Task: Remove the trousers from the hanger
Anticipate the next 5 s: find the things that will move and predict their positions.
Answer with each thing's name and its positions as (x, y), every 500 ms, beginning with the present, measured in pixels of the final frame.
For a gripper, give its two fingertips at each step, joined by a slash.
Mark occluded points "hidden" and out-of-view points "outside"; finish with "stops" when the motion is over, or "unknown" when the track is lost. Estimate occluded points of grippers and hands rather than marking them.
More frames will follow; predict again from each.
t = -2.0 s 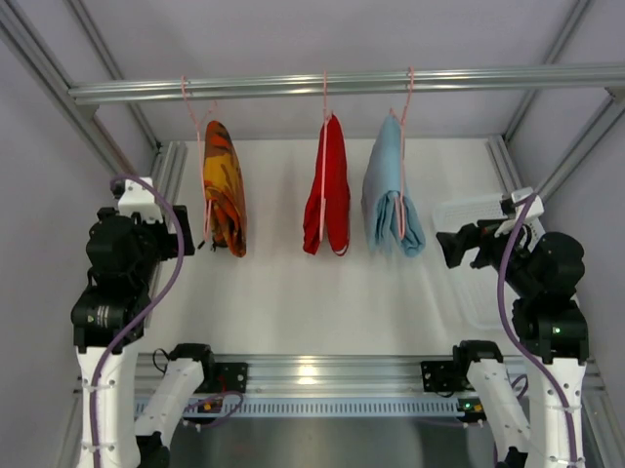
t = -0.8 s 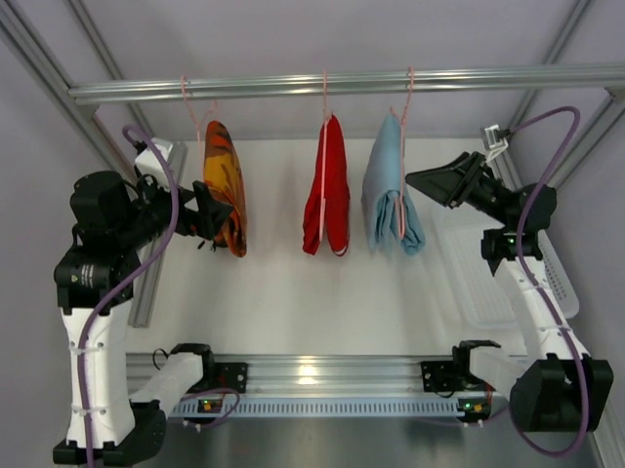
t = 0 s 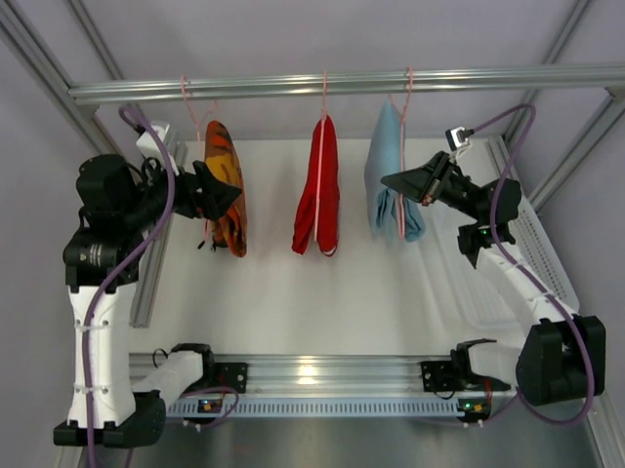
light blue trousers: (392, 179) (394, 181) (402, 175) (402, 165) (411, 175) (403, 187) (401, 188) (405, 186) (398, 193) (387, 188) (389, 186)
pink wire hanger: (401, 156) (407, 155) (414, 148) (420, 145) (426, 166) (423, 177) (422, 180) (421, 182) (407, 177) (404, 165) (407, 162)
robot's left gripper: (207, 180)/(239, 189) (226, 162)/(251, 173) (233, 160)/(255, 172) (250, 148)/(260, 161) (339, 157)/(335, 176) (399, 164)/(405, 169) (441, 168)/(443, 171) (444, 177)/(444, 177) (427, 166)/(427, 166) (424, 143)/(424, 143) (424, 141)/(424, 141)
robot's right gripper: (382, 178)/(382, 178) (390, 175)/(389, 175) (396, 165)/(396, 165) (398, 167)/(398, 167) (406, 198)/(405, 198) (403, 208)/(404, 208) (403, 210)/(403, 210) (411, 206)/(427, 192) (459, 220)/(503, 208) (421, 271)/(453, 242) (407, 259)/(433, 229)

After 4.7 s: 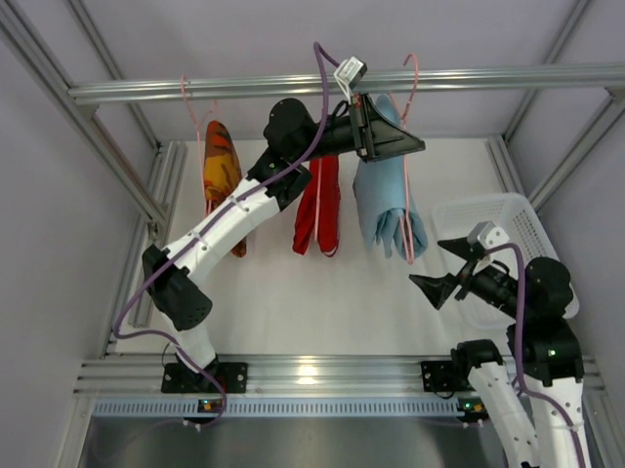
light blue trousers: (387, 185) (390, 186) (394, 187) (395, 186) (397, 185) (410, 189) (423, 194) (455, 198) (518, 189) (551, 213) (525, 240)
pink wire hanger: (404, 161) (408, 162) (412, 164) (415, 164) (421, 165) (416, 174) (408, 184) (408, 187) (406, 196) (404, 199) (405, 193)
robot's left gripper: (424, 142)/(424, 142) (426, 143)/(426, 143) (431, 144)/(431, 144) (436, 146)/(436, 146) (441, 145)/(441, 145) (445, 147)/(445, 147) (429, 174)/(429, 174) (417, 196)/(417, 196) (411, 210)/(411, 210) (410, 213)/(410, 213) (411, 204)/(411, 204)
robot's right gripper: (411, 273)/(438, 242) (407, 249)/(435, 220) (404, 248)/(430, 217) (408, 231)/(436, 206) (397, 232)/(425, 203) (416, 208)/(426, 202) (438, 199)/(439, 198) (490, 177)/(492, 176) (568, 158)/(571, 157) outside (541, 208)/(542, 208)

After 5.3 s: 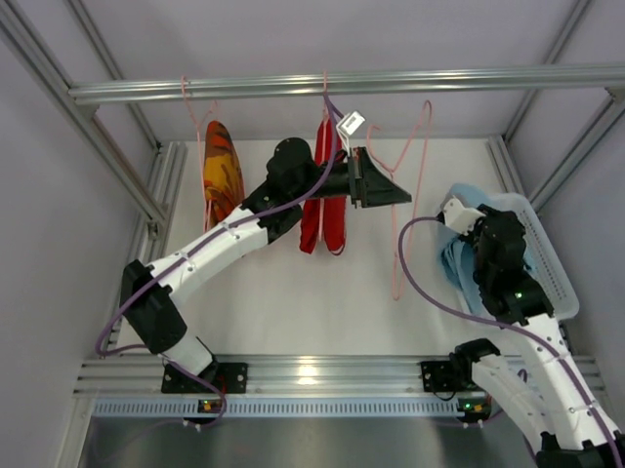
light blue trousers: (481, 250) (478, 264) (460, 279) (450, 285) (450, 287) (453, 286) (455, 283) (452, 274) (497, 257) (497, 264) (495, 276)
pink wire hanger: (405, 186) (405, 182) (404, 182) (398, 170) (386, 150) (377, 144) stops
robot's left gripper: (411, 196)/(411, 196) (411, 194)/(411, 194) (411, 194)/(411, 194) (397, 169)/(397, 169) (396, 151)/(396, 151) (387, 141)/(387, 141) stops
robot's right gripper: (504, 220)/(512, 212) (509, 247)/(555, 228) (497, 268)/(526, 253) (454, 273)/(492, 245) (430, 283)/(454, 254) (435, 294)/(458, 267) (445, 279)/(447, 277) (448, 263)/(451, 259) (502, 246)/(508, 244) (487, 260)/(491, 258) (493, 274)/(497, 272)

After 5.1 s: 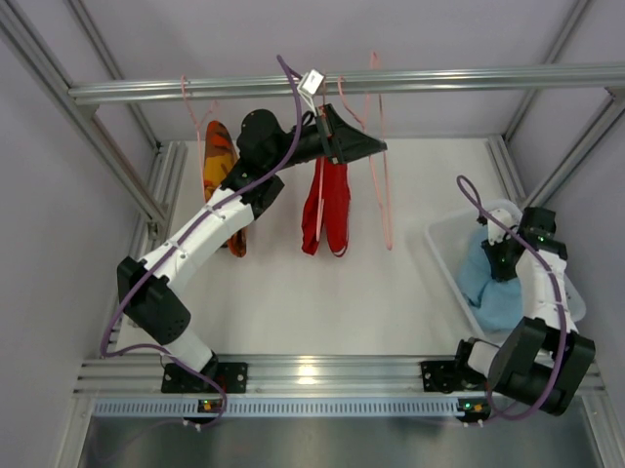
light blue trousers: (494, 278) (501, 278) stops
pink wire hanger: (376, 144) (376, 148) (379, 156) (393, 183) (396, 184) (401, 186) (407, 187) (442, 176) (484, 160) (525, 135) (546, 122)
robot's left gripper: (385, 144)/(385, 144) (385, 150)/(385, 150) (389, 158)/(389, 158) (405, 193)/(405, 193) (411, 187)/(411, 187) (416, 186)/(416, 186) (398, 187)/(422, 188) (371, 183)/(392, 197) (357, 163)/(378, 189) (339, 136)/(366, 165) (329, 141)/(358, 167)
robot's right gripper: (495, 276)/(499, 274) (507, 275)/(512, 275) (505, 245)/(544, 245) (449, 237)/(469, 214) (410, 249)/(415, 231) (391, 237)/(395, 227) (407, 229)/(407, 228) (440, 229)/(440, 229) (477, 206)/(478, 206) (514, 175)/(515, 175) (529, 167)/(530, 167)

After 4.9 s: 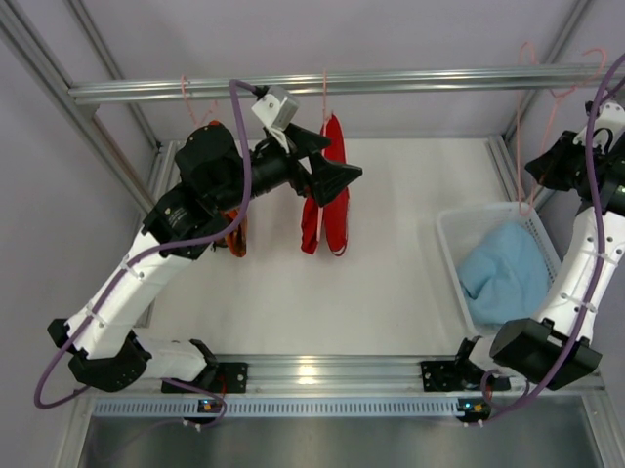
pink wire hanger: (543, 119) (558, 134) (559, 137) (555, 137) (552, 137) (566, 136) (559, 135) (554, 135) (555, 135) (559, 134) (564, 134)
red trousers: (326, 190) (320, 190) (327, 190) (325, 190) (324, 188) (327, 184) (326, 186) (327, 188) (322, 190) (321, 185) (335, 169)
pink wire hanger: (322, 161) (320, 161) (322, 161) (322, 161) (322, 160) (323, 158) (328, 153) (323, 152) (319, 152) (321, 149) (328, 141)
robot's left gripper: (330, 141)/(360, 168) (309, 138)/(340, 158) (286, 150)/(311, 161) (315, 179)/(329, 180) (334, 162)/(336, 160) (335, 160)/(336, 160) (340, 152)/(341, 151) (339, 151)/(339, 150) (326, 155)/(327, 154) (335, 148)/(335, 147) (341, 142)/(341, 142)
robot's right gripper: (528, 166)/(529, 166) (536, 172)/(549, 173) (532, 164)/(581, 161) (504, 159)/(547, 148) (494, 167)/(531, 156) (493, 168)/(529, 157) (485, 177)/(520, 164) (477, 190)/(511, 172) (471, 197)/(502, 177) (468, 201)/(499, 180) (466, 204)/(497, 181)

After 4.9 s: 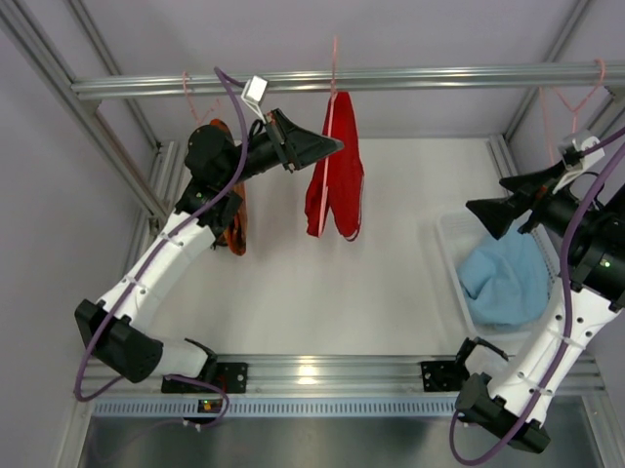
red trousers: (336, 169) (331, 169) (328, 172) (321, 175) (324, 174) (326, 171) (331, 167) (341, 163) (354, 160) (370, 158) (398, 142)
pink wire hanger: (328, 141) (327, 139) (327, 136) (325, 131) (325, 131) (326, 131) (326, 132) (326, 137) (327, 143) (327, 151) (327, 166)
robot's left gripper: (341, 141)/(341, 141) (341, 140)/(341, 140) (339, 136)/(340, 135) (337, 128)/(338, 127) (337, 129)/(338, 128) (337, 129)/(338, 128) (337, 130)/(338, 128) (332, 138)/(333, 137) (330, 152)/(330, 151) (329, 168)/(329, 168) (329, 179)/(330, 178)
robot's right gripper: (468, 201)/(499, 180) (434, 230)/(458, 200) (358, 227)/(380, 195) (322, 220)/(345, 188) (320, 204)/(345, 178) (325, 198)/(348, 176) (333, 182)/(336, 179) (352, 175)/(355, 173) (373, 151)/(377, 148) (391, 137)/(395, 134) (434, 121)/(439, 117)

